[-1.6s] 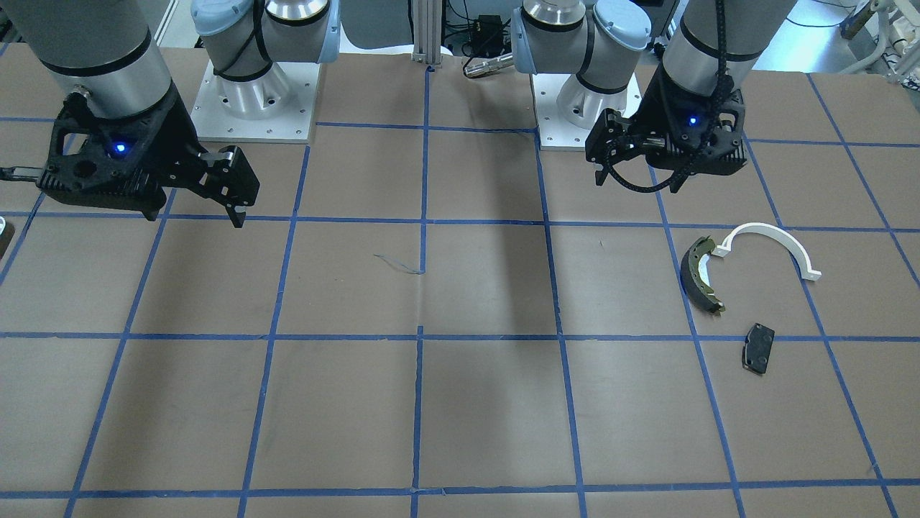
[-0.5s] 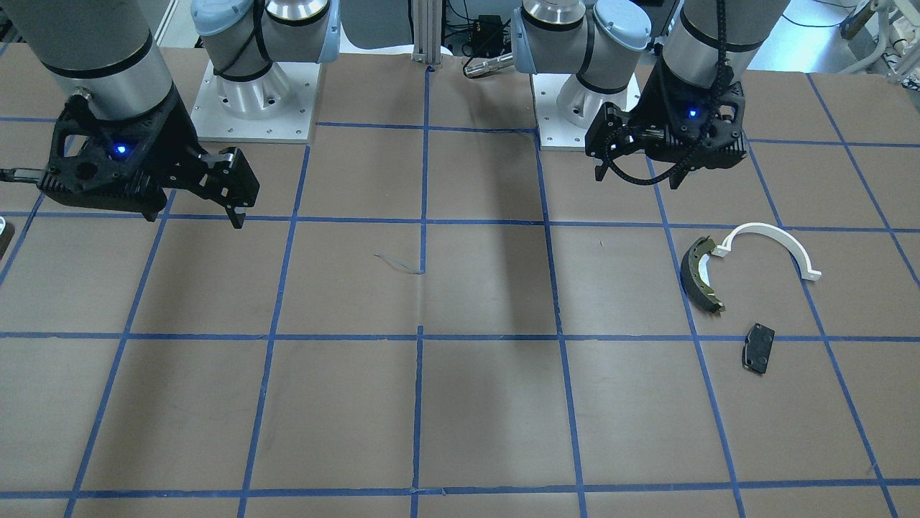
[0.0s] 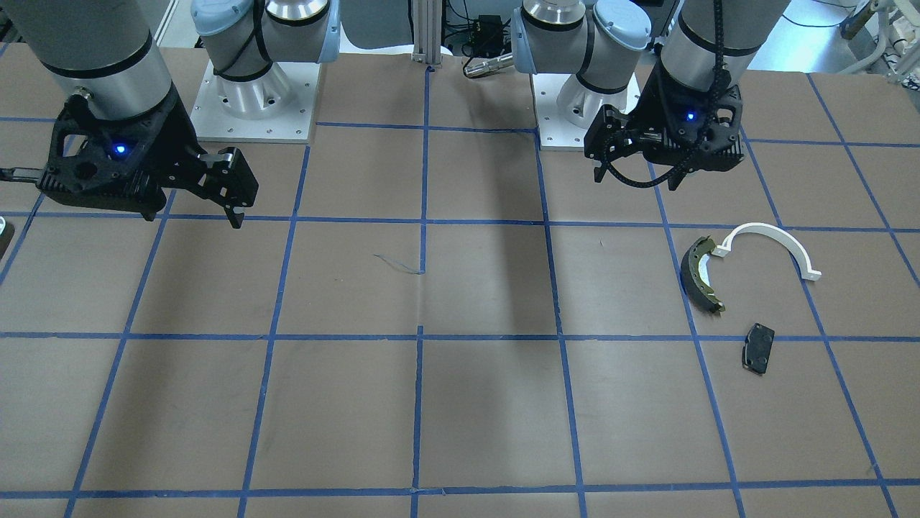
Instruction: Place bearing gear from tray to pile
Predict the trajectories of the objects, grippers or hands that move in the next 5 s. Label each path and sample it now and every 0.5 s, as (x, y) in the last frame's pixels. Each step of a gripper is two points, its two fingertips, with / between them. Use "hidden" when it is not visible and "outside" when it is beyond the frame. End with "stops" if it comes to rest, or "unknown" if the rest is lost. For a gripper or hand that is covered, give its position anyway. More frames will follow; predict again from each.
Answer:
robot's right gripper: (234, 224)/(154, 217) (232, 226)/(152, 219) (122, 230)/(35, 227) outside outside outside outside outside outside outside outside

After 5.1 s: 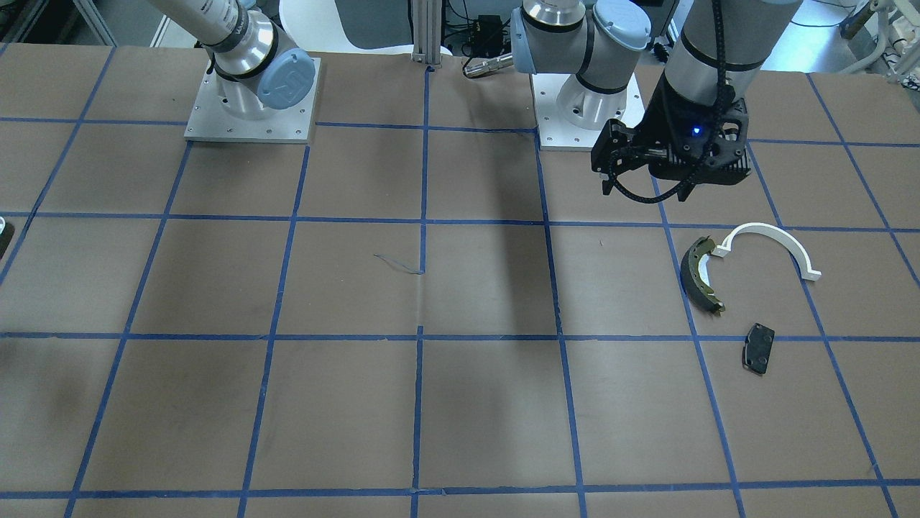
robot's left gripper: (675, 198)/(607, 192) (674, 197)/(606, 192) (673, 197)/(606, 192) (671, 197)/(604, 191) (669, 202)/(602, 196) (665, 210)/(599, 204) (650, 243)/(584, 236) (565, 294)/(502, 285) (496, 341)/(440, 327) (465, 360)/(414, 344) (460, 361)/(413, 347)
robot's right gripper: outside outside (189, 288)/(173, 283) (343, 336)/(328, 330) (419, 347)/(405, 343) (440, 346)/(410, 339) (422, 350)/(366, 339) (305, 321)/(241, 315) (118, 273)/(47, 277) outside outside

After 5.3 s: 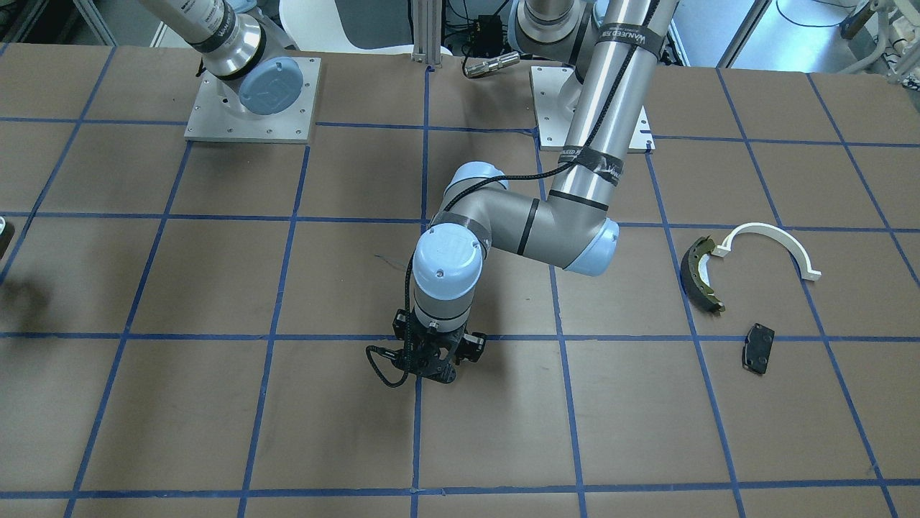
robot's left gripper: (452, 360)/(421, 351) (445, 359)/(428, 354) (457, 359)/(439, 354) (559, 389)/(539, 384) (706, 377)/(686, 373) (781, 333)/(763, 329) (762, 296)/(747, 294) (744, 297)/(729, 295) (738, 291)/(724, 289) (746, 285)/(731, 284) (770, 286)/(726, 282)
robot's right gripper: outside outside outside outside outside outside (141, 262)/(126, 260) (298, 298)/(285, 293) (392, 325)/(380, 320) (430, 329)/(418, 325) (438, 333)/(396, 322)

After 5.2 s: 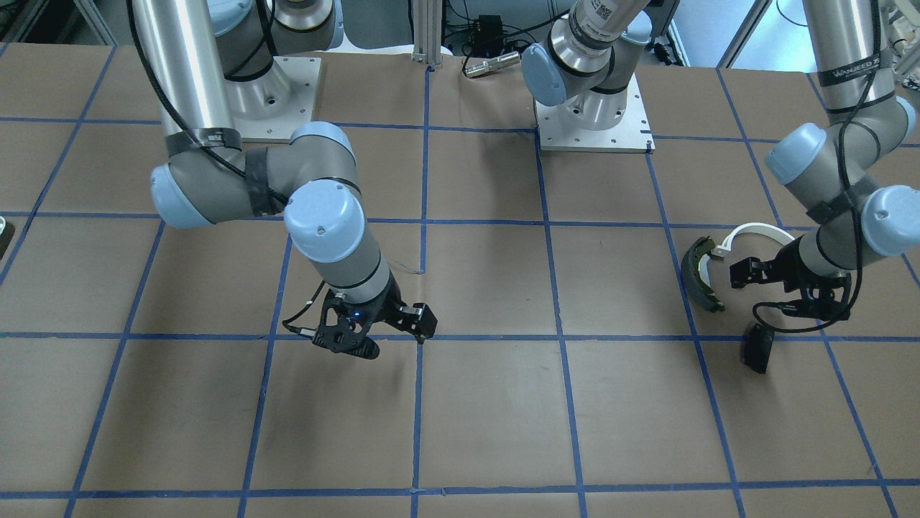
robot's left gripper: (781, 288)/(733, 285) (759, 308)/(705, 307) (646, 329)/(586, 321) (524, 329)/(467, 317) (470, 341)/(419, 326) (457, 338)/(409, 322) (449, 336)/(411, 323) (435, 333)/(423, 329) (447, 332)/(435, 329) (551, 346)/(537, 343) (733, 347)/(718, 348)
robot's right gripper: (421, 339)/(371, 327) (299, 294)/(240, 289) (221, 221)/(149, 214) (241, 217)/(164, 205) (256, 231)/(180, 220) stops

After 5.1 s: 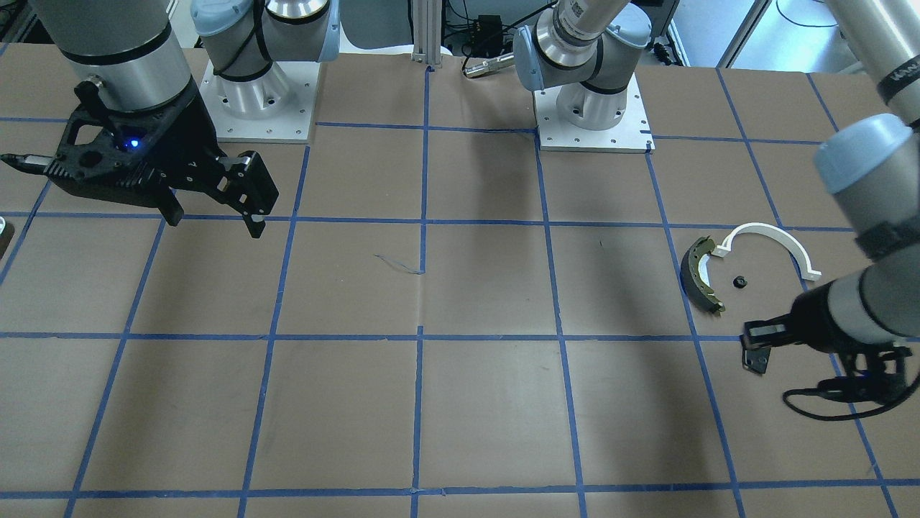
robot's left gripper: (751, 343)/(736, 345) (817, 307)/(806, 309) (791, 291)/(780, 292) (773, 291)/(763, 293) (757, 281)/(747, 282) (765, 280)/(755, 281) (761, 281)/(750, 281) (779, 278)/(745, 279) (807, 275)/(761, 277) (797, 265)/(741, 273) (716, 245)/(649, 248)

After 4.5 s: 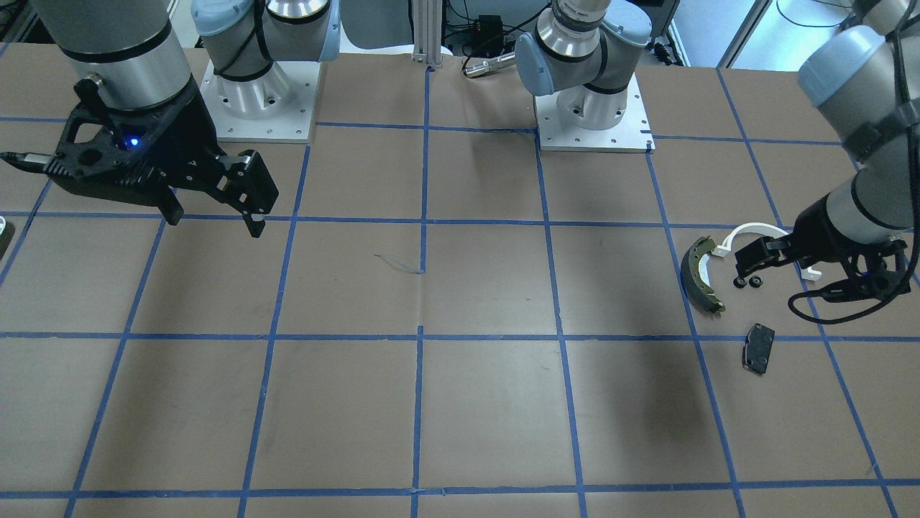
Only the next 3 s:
robot's left gripper: (795, 264)/(739, 273) (713, 245)/(646, 247) (647, 208)/(577, 202) (616, 192)/(548, 185) (625, 193)/(556, 188) stops

